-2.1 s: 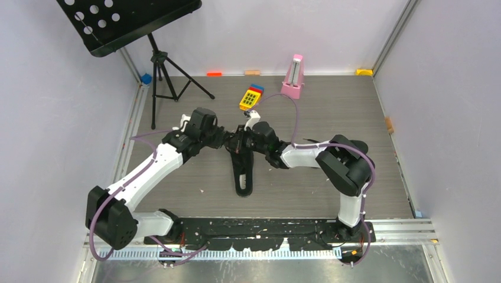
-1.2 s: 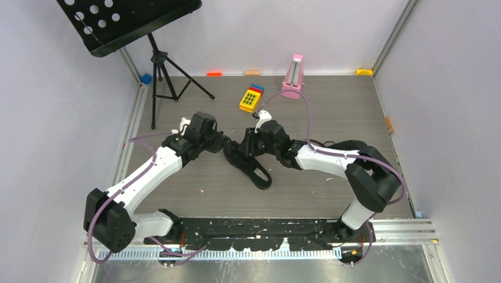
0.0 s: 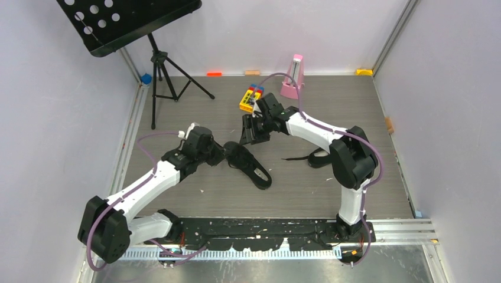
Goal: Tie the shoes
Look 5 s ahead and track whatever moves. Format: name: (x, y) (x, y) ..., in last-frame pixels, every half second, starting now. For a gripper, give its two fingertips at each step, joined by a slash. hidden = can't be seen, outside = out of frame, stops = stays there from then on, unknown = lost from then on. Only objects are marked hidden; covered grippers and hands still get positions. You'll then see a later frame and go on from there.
black lace-up shoe: (247, 165) (247, 165) (247, 165) (247, 165) (247, 165) (248, 165) (250, 163) (250, 159) (250, 158) (252, 153) (255, 145)
robot's left gripper: (229, 152)/(230, 152) (228, 155)/(228, 155) (227, 156)/(227, 155) (223, 162)/(223, 161) (215, 180)/(215, 180) (225, 174)/(225, 174) (238, 158)/(239, 158) (236, 154)/(236, 154) (231, 154)/(231, 154) (230, 152)/(231, 152) (232, 145)/(232, 145)
robot's right gripper: (240, 145)/(250, 144) (231, 151)/(241, 149) (239, 149)/(241, 149) (262, 127)/(262, 127) (303, 131)/(303, 131) (281, 164)/(284, 163) (267, 168)/(280, 165) (254, 167)/(271, 164) (251, 165)/(262, 164) (258, 152)/(258, 152) (261, 147)/(261, 147)

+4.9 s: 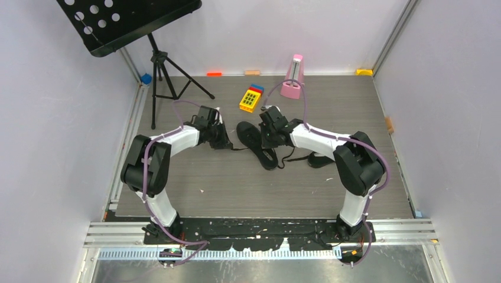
robot's left gripper: (232, 147)/(232, 147) (231, 144)/(231, 144) (223, 147)/(224, 146) (206, 156)/(222, 156) (220, 153)/(235, 160) (233, 162)/(233, 162) (233, 149)/(234, 149) (245, 134)/(245, 134) (247, 136)/(247, 136) (247, 136)/(248, 136) (240, 137)/(248, 138)
robot's right gripper: (263, 146)/(263, 146) (255, 146)/(261, 146) (270, 154)/(285, 152) (273, 162)/(288, 159) (271, 164)/(286, 160) (271, 164)/(286, 161) (268, 155)/(281, 153) (247, 136)/(258, 136) (245, 130)/(249, 132) stops

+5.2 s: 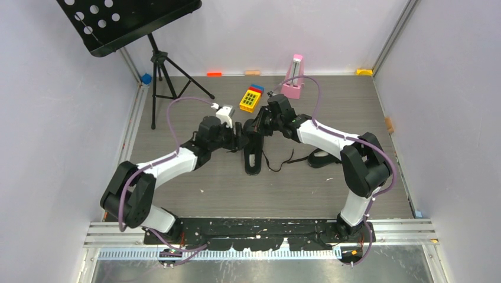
robot's left gripper: (238, 138)/(249, 140) (240, 138)/(251, 141) (247, 137)/(248, 137) (249, 139)/(250, 139) (248, 142)/(249, 142) (248, 142)/(248, 142) (248, 141)/(248, 141) (248, 141)/(248, 141) (242, 141)/(242, 142) (233, 141)/(233, 141) (242, 141)/(242, 141)
robot's right gripper: (247, 131)/(247, 131) (247, 131)/(247, 131) (248, 130)/(248, 130) (253, 132)/(256, 133) (263, 138)/(275, 148) (262, 143)/(266, 158) (263, 143)/(264, 156) (264, 148)/(265, 157) (280, 144)/(280, 144) (282, 140)/(282, 140) (264, 136)/(264, 136)

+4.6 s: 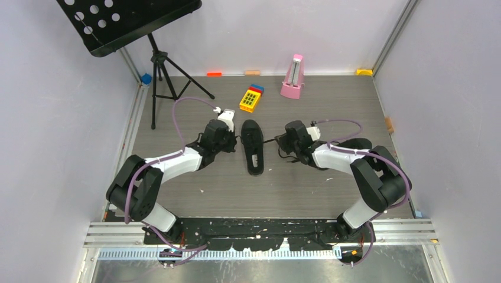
robot's left gripper: (235, 141)/(236, 141) (243, 141)/(244, 141) (242, 141)/(242, 141) (246, 139)/(247, 139) (248, 136)/(249, 136) (248, 136)/(249, 136) (249, 135)/(250, 135) (251, 136)/(252, 137) (254, 134)/(254, 134) (254, 134)/(254, 134) (241, 135)/(254, 141)
robot's right gripper: (277, 138)/(277, 138) (262, 136)/(262, 136) (262, 135)/(262, 135) (261, 136)/(261, 136) (254, 129)/(255, 129) (258, 126)/(258, 127) (254, 128)/(255, 131) (253, 126)/(254, 129) (253, 127)/(254, 131) (254, 130)/(254, 130) (255, 132)/(255, 132)

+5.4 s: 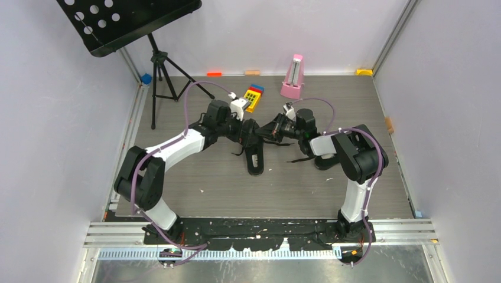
robot's left gripper: (242, 132)/(258, 140) (251, 136)/(257, 140) (253, 142)/(253, 143) (251, 140)/(252, 141) (252, 136)/(253, 137) (252, 135)/(253, 135) (252, 135)/(253, 135) (236, 128)/(253, 138) (241, 109)/(251, 108) (263, 126)/(271, 125) (263, 136)/(271, 137)

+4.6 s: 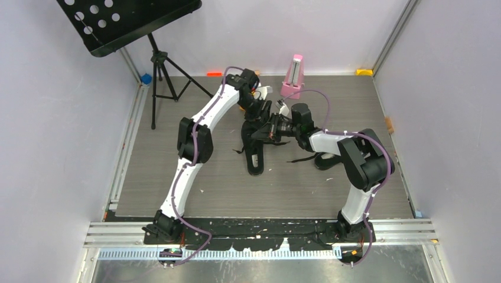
robot's left gripper: (264, 131)/(271, 131) (264, 139)/(271, 140) (268, 144)/(272, 145) (272, 149)/(272, 150) (261, 134)/(262, 134) (240, 123)/(241, 123) (234, 136)/(235, 135) (226, 149)/(230, 149) (222, 140)/(230, 140) (238, 141)/(243, 142) (244, 142)/(247, 143)

